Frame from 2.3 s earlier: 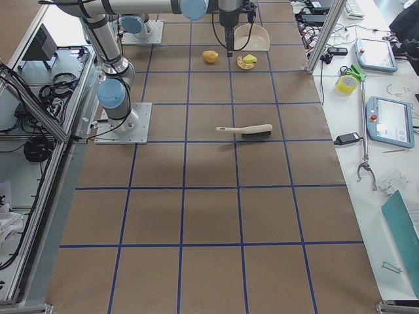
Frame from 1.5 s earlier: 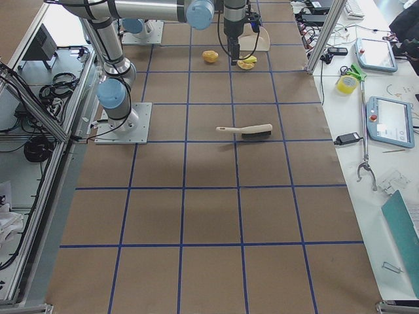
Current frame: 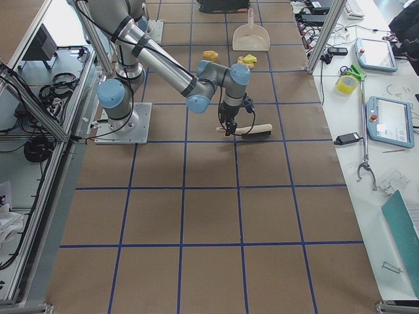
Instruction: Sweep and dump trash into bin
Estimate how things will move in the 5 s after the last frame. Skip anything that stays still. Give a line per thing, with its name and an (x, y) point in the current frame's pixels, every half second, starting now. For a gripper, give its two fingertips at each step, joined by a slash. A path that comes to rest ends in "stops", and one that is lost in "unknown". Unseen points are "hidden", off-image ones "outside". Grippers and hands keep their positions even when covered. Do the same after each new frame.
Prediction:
beige hand brush: (249, 131) (249, 131) (252, 126) (256, 121) (258, 111) (255, 95) (253, 78) (250, 67) (248, 64) stops
robot's left gripper: outside outside outside (238, 1)/(252, 3) (243, 8)/(256, 9) (247, 14)/(260, 15) (247, 18)/(260, 18) (247, 19)/(260, 19) (250, 20)/(256, 20) (251, 15)/(256, 15) (251, 14)/(256, 14)
robot's right gripper: (222, 122)/(227, 135) (222, 128)/(225, 136) (225, 130)/(226, 135) (230, 124)/(232, 128) (238, 102)/(240, 106) (237, 80)/(238, 83) (230, 66)/(230, 68) (227, 59)/(227, 62) stops

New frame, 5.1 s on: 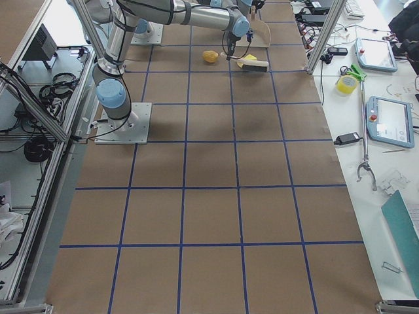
beige hand brush: (249, 63) (248, 62) (247, 61) (247, 59) (248, 52) (249, 46) (249, 42) (247, 40) (241, 40) (232, 43) (236, 40)
yellow sponge piece: (249, 59) (249, 58) (249, 57) (248, 54) (246, 46) (243, 38) (242, 35) stops
curved croissant: (244, 65) (243, 64) (242, 63) (241, 60) (238, 54) (236, 48) (234, 44) stops
robot's right gripper: (228, 57)/(228, 60) (227, 56)/(227, 58) (227, 55)/(227, 58) (227, 52)/(227, 55) (229, 45)/(228, 48) (229, 37)/(229, 40) (230, 31)/(229, 34) (231, 28)/(230, 31) (220, 33)/(219, 36) (212, 33)/(211, 35) (216, 32)/(214, 34)

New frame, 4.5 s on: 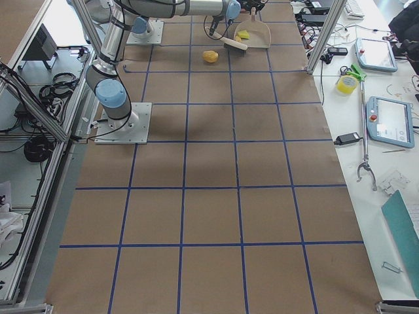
beige hand brush: (231, 43) (236, 40) (244, 38) (251, 36) (240, 40) (229, 45) (217, 49) (209, 53) (201, 57) (198, 58) (196, 60)
beige dustpan: (252, 33) (252, 33) (252, 33) (252, 33) (251, 34) (251, 34) (250, 35) (242, 33) (234, 31) (230, 31) (226, 35)
yellow sponge piece: (243, 35) (243, 35) (244, 34) (244, 33) (244, 33) (244, 34) (244, 35) (236, 32) (228, 29) (224, 30) (220, 34)
curved croissant: (234, 43) (234, 43) (235, 43) (235, 43) (234, 43) (233, 44) (232, 44) (224, 42) (216, 39) (211, 41) (207, 45)
robot's left gripper: (251, 15)/(256, 15) (251, 15)/(256, 15) (251, 15)/(256, 15) (251, 15)/(256, 15) (251, 15)/(256, 14) (251, 16)/(256, 16) (250, 18)/(254, 18) (243, 16)/(248, 16) (233, 12)/(238, 12) (228, 13)/(233, 13) (225, 17)/(230, 17)
robot's right gripper: (212, 32)/(211, 35) (216, 31)/(215, 34) (226, 28)/(224, 31) (230, 27)/(229, 30) (224, 28)/(223, 31) (206, 34)/(205, 37) (194, 40)/(193, 43) (188, 47)/(187, 49) (179, 50)/(179, 52) (176, 50)/(175, 52) (174, 51)/(172, 53)

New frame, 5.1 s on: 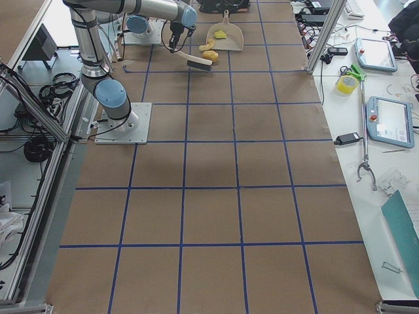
beige hand brush: (195, 61) (195, 60) (200, 57) (207, 53) (213, 49) (219, 45) (224, 41) (231, 42) (239, 45) (250, 62) (256, 90)
beige dustpan: (225, 35) (226, 36) (226, 36) (226, 36) (227, 36) (227, 36) (227, 36) (227, 36) (228, 35) (231, 33) (235, 22)
yellow sponge piece: (220, 35) (221, 35) (221, 36) (221, 36) (221, 36) (221, 35) (221, 34) (222, 34) (222, 34) (224, 32) (228, 21)
curved croissant: (207, 46) (207, 46) (208, 46) (210, 45) (210, 45) (209, 46) (209, 47) (209, 47) (209, 47) (212, 42) (216, 29)
orange bread roll: (210, 56) (210, 56) (215, 52) (220, 48) (224, 44) (226, 41) (228, 37) (230, 36) (231, 37) hidden hidden
robot's left gripper: (225, 17)/(229, 17) (225, 18)/(230, 18) (225, 18)/(230, 19) (226, 19)/(230, 19) (226, 19)/(231, 19) (226, 19)/(231, 19) (226, 19)/(231, 19) (226, 19)/(231, 19) (227, 19)/(232, 19) (229, 17)/(234, 18) (233, 8)/(238, 9)
robot's right gripper: (173, 50)/(172, 53) (173, 50)/(172, 52) (178, 50)/(176, 52) (188, 47)/(187, 49) (195, 43)/(194, 46) (200, 40)/(199, 42) (203, 38)/(202, 41) (208, 39)/(208, 42) (217, 42)/(217, 45) (231, 64)/(231, 67) (237, 93)/(237, 96)

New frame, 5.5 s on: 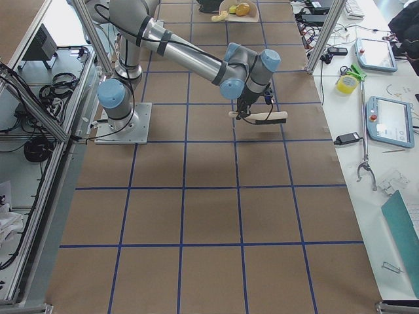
beige hand brush: (263, 117) (262, 127) (259, 132) stops
beige dustpan: (240, 10) (233, 3) hidden hidden hidden hidden hidden hidden hidden hidden hidden
robot's right gripper: (237, 118)/(237, 122) (234, 130)/(235, 134) (232, 133)/(232, 137) (232, 133)/(233, 137) (233, 131)/(235, 139) (240, 123)/(243, 137) (240, 95)/(243, 109) (232, 55)/(233, 68) (225, 33)/(226, 46) (221, 31)/(222, 44) (221, 31)/(221, 44)

